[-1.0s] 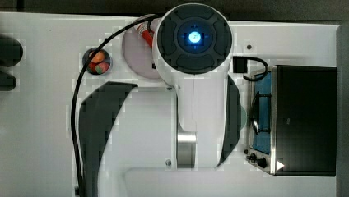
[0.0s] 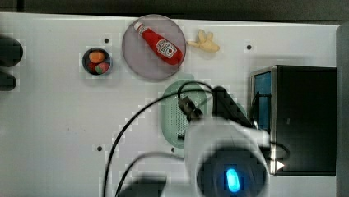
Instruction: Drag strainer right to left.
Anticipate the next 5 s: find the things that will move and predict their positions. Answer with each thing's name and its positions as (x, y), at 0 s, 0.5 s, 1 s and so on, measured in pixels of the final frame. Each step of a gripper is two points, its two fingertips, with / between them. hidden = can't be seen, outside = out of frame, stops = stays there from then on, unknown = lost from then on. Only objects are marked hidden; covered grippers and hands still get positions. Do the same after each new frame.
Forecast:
green oval strainer: (184, 114) (184, 114) (184, 114) (184, 114) (179, 114) (165, 116) (145, 114) (119, 116) (99, 116) (83, 113) (66, 110)
gripper: (212, 140)/(190, 111) (191, 138)/(184, 114) (180, 131)/(177, 109) (178, 136)/(177, 114) (165, 135)/(164, 113) (150, 134)/(149, 112) (127, 132)/(128, 110) (103, 137)/(104, 115) (82, 134)/(82, 112) (62, 128)/(63, 106) (58, 132)/(58, 111)

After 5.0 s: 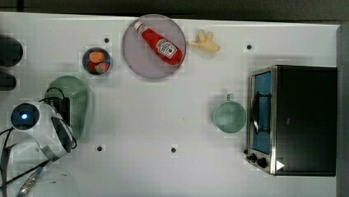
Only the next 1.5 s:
green oval strainer: (67, 109) (63, 118) stops
gripper: (58, 131)/(58, 110) (65, 142)/(64, 120) (83, 116)/(75, 89) (191, 108)/(169, 73)

